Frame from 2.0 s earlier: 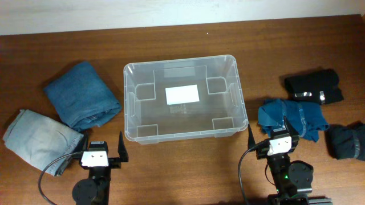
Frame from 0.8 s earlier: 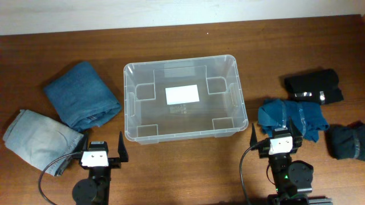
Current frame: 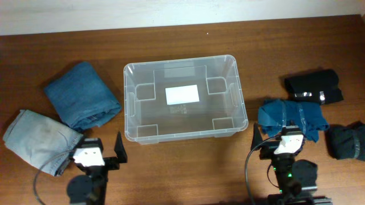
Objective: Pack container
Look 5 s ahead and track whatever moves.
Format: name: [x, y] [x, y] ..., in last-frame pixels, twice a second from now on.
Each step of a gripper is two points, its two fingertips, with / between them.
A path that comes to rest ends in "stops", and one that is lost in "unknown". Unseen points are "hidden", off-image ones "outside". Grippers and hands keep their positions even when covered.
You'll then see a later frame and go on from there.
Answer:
taped blue cloth bundle: [292, 119] [292, 119] [292, 119] [290, 118] [272, 108] [221, 79] [166, 104] [161, 110] stops
taped black cloth bundle: [314, 87] [314, 87] [314, 87] [313, 87] [313, 86] [313, 86] [313, 86] [313, 86] [312, 86] [309, 83] [276, 85]
left gripper: [84, 133]/[119, 131] [74, 111]/[112, 110] [74, 104]/[111, 103] [74, 102]/[111, 101] [71, 105]/[106, 103] [52, 118]/[85, 109] [42, 121]/[74, 110] stops
right gripper: [255, 123]/[291, 120] [261, 111]/[297, 109] [303, 120]/[317, 111] [291, 126]/[301, 118] [278, 119]/[286, 111] [231, 87]/[238, 81] [181, 103]/[179, 92] [240, 100]/[240, 86] [322, 92]/[327, 77] [313, 91]/[316, 81] [280, 91]/[282, 84]

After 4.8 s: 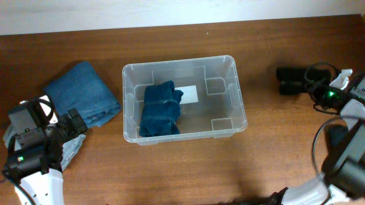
taped black cloth bundle: [304, 81] [233, 92] [210, 100] [212, 105] stops
taped charcoal cloth bundle: [349, 142] [349, 142] [349, 142] [349, 142] [349, 142] [349, 142] [350, 139] [352, 136] [314, 127] [249, 112] [197, 104]
right gripper: [306, 87]/[309, 80] [240, 97]/[240, 89] [254, 91]/[257, 78] [309, 76]/[318, 56] [336, 118]/[348, 108] [326, 129]/[336, 118] [340, 138]/[347, 128] [352, 141]/[358, 132] [314, 131]/[318, 121] [249, 114]/[248, 105] [197, 105]/[193, 95]

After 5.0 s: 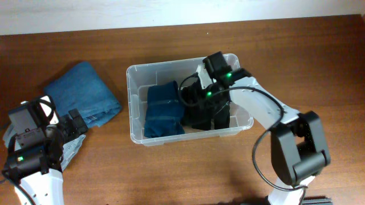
folded light blue jeans: [43, 142] [43, 142] [43, 142] [52, 136] [62, 130] [128, 103] [200, 83] [215, 94] [216, 97] stops
folded dark blue jeans: [82, 96] [82, 96] [82, 96] [85, 94] [88, 92] [88, 92] [88, 92] [88, 92] [88, 92] [88, 92] [92, 94]
left gripper: [42, 121]/[74, 109] [42, 121]/[66, 123] [33, 129]/[51, 140] [39, 133]/[54, 139] [46, 137]/[58, 138] [110, 109]/[122, 109] [182, 88]/[194, 89] [172, 78]/[183, 81] [125, 66]/[137, 73] [58, 86]/[74, 95] [72, 95]/[84, 97]
right gripper: [197, 105]/[193, 95] [236, 89]/[237, 72] [267, 79]/[271, 56] [265, 80]/[269, 57] [263, 81]/[267, 58] [281, 82]/[289, 58] [298, 83]/[310, 59] stops

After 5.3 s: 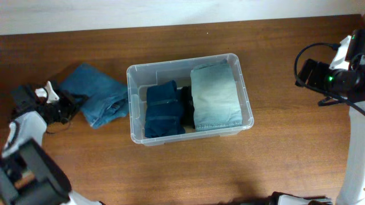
folded dark blue jeans: [94, 95] [137, 99] [163, 103] stops
left gripper: [79, 100]/[88, 98] [124, 101]/[133, 101] [151, 99]/[157, 106] [143, 81]/[145, 101] [139, 66]/[142, 88] [151, 72]/[151, 90] [134, 64]/[137, 85] [103, 70]/[114, 88] [69, 112]/[105, 107] [75, 151]/[110, 145] [78, 161]/[112, 155]
right gripper: [296, 85]/[307, 60] [296, 85]/[307, 60] [295, 85]/[307, 60] [295, 85]/[307, 60] [295, 85]/[306, 60] [284, 85]/[292, 60] [259, 83]/[261, 60] [245, 82]/[250, 64] [266, 105]/[301, 101] [266, 145]/[302, 139] [261, 143]/[297, 136]

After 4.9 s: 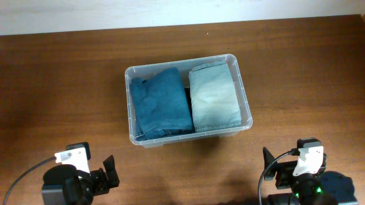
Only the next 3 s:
left gripper: [78, 161]/[112, 155] [78, 161]/[112, 155] [78, 161]/[112, 155] [78, 157]/[113, 151] [79, 137]/[113, 131] [84, 134]/[118, 129] [86, 134]/[119, 130]
right gripper: [264, 147]/[300, 140] [250, 128]/[286, 120] [248, 124]/[283, 116] stops

